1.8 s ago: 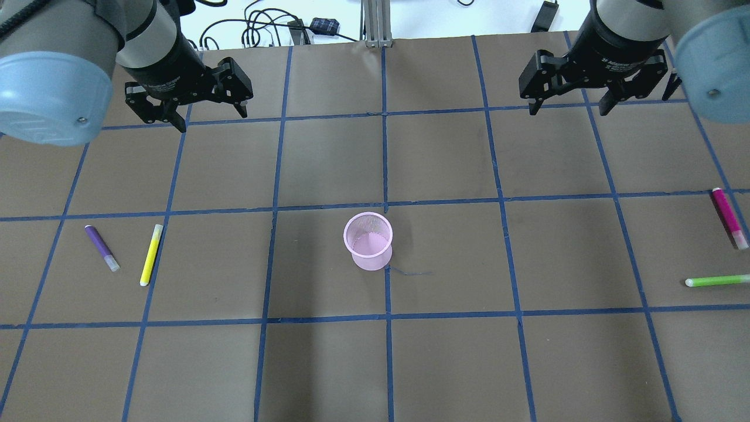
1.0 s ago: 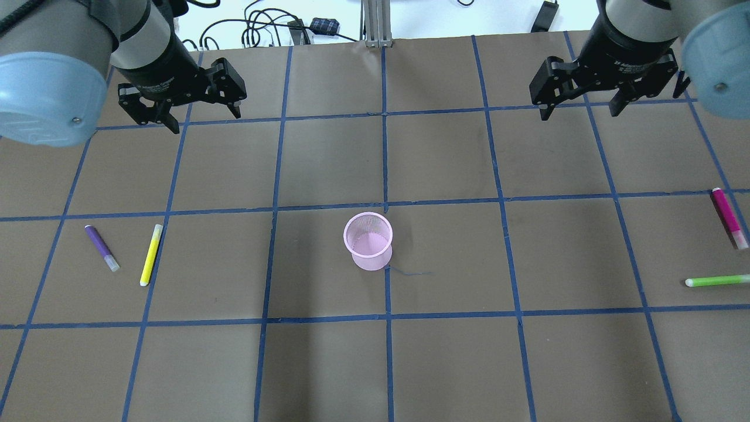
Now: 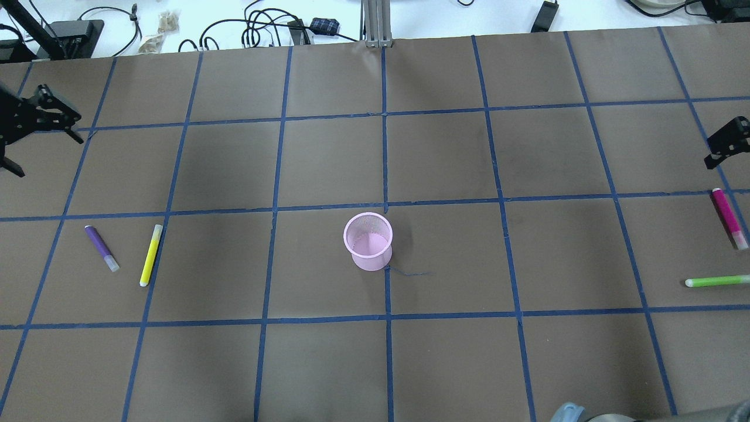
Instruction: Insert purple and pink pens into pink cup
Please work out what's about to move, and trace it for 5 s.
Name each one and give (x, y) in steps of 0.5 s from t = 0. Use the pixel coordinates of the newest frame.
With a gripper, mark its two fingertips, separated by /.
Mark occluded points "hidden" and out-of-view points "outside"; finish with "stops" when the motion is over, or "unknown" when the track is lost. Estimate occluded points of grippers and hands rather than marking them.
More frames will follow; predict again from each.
purple pen: (102, 249) (102, 249) (102, 249) (102, 249) (102, 249) (102, 249) (102, 249) (101, 246) (99, 240) (96, 235) (96, 207)
pink pen: (730, 218) (730, 218) (730, 218) (730, 218) (731, 218) (736, 192) (689, 146) (633, 117) hidden hidden hidden
robot's left gripper: (28, 171)/(81, 141) (9, 225)/(59, 192) (40, 248)/(83, 216) (72, 250)/(109, 220) (87, 254)/(121, 224) (79, 256)/(113, 227) (76, 251)/(106, 224) (83, 248)/(105, 228) (92, 241)/(98, 236) (90, 231)/(93, 227) (81, 201)/(85, 198)
robot's right gripper: (709, 163)/outside (726, 190)/outside (709, 203)/(749, 200) (709, 204)/(739, 203) (714, 205)/(728, 204) (725, 188)/(733, 188) (693, 114)/(702, 113) (552, 101)/(561, 99) (427, 125)/(436, 124) (375, 156)/(385, 155) (359, 172)/(368, 172)

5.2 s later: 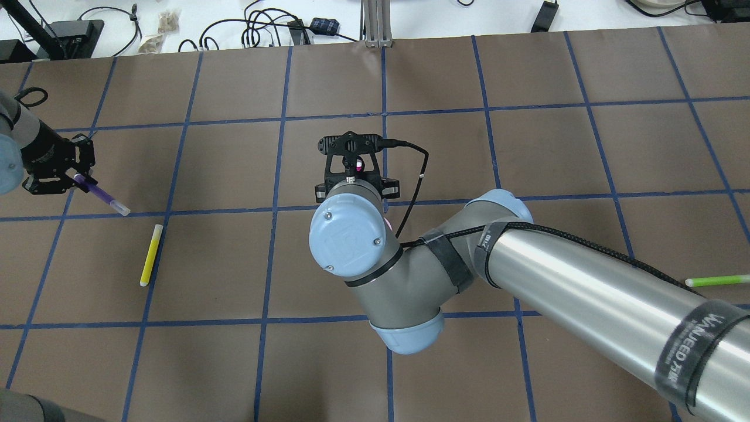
purple pen: (102, 195) (145, 168) (201, 171) (260, 177) (314, 195) (338, 225) (346, 240) hidden hidden (361, 249) (361, 249)
pink pen: (361, 191) hidden hidden hidden (368, 231) stops
robot's left gripper: (89, 188)/(92, 185) (127, 161)/(130, 157) (173, 156)/(176, 152) (227, 162)/(229, 158) (290, 189)/(292, 184) (313, 218)/(315, 214) (315, 234)/(317, 230) (320, 233)/(321, 228) (324, 227)/(325, 223) (326, 231)/(327, 226) (325, 241)/(332, 203)
robot's right gripper: (355, 180)/(364, 180) (362, 195)/(373, 195) (356, 183)/(395, 185) (415, 145)/(464, 151) (483, 113)/(542, 115) (515, 113)/(580, 106) stops

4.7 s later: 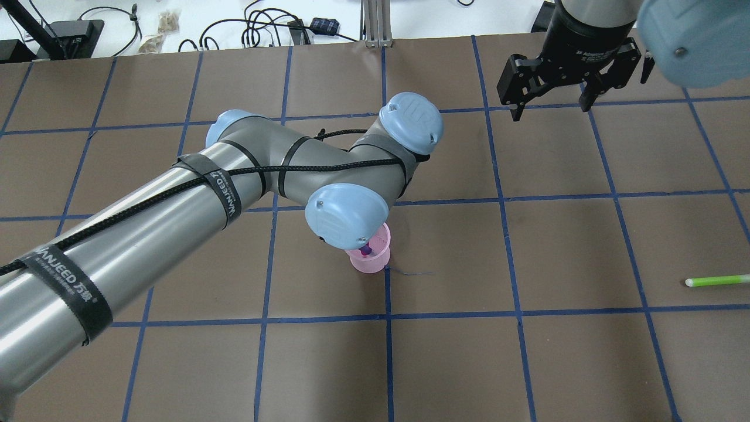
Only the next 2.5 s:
robot's left gripper: (325, 233)/(327, 223) (326, 236)/(337, 194) (283, 200)/(320, 164) (183, 171)/(243, 151) (163, 150)/(223, 138) (170, 146)/(229, 134)
robot's right gripper: (516, 116)/(579, 107) (516, 118)/(579, 110) (516, 118)/(579, 110) (516, 117)/(579, 109) (529, 112)/(593, 105) (531, 108)/(597, 101)

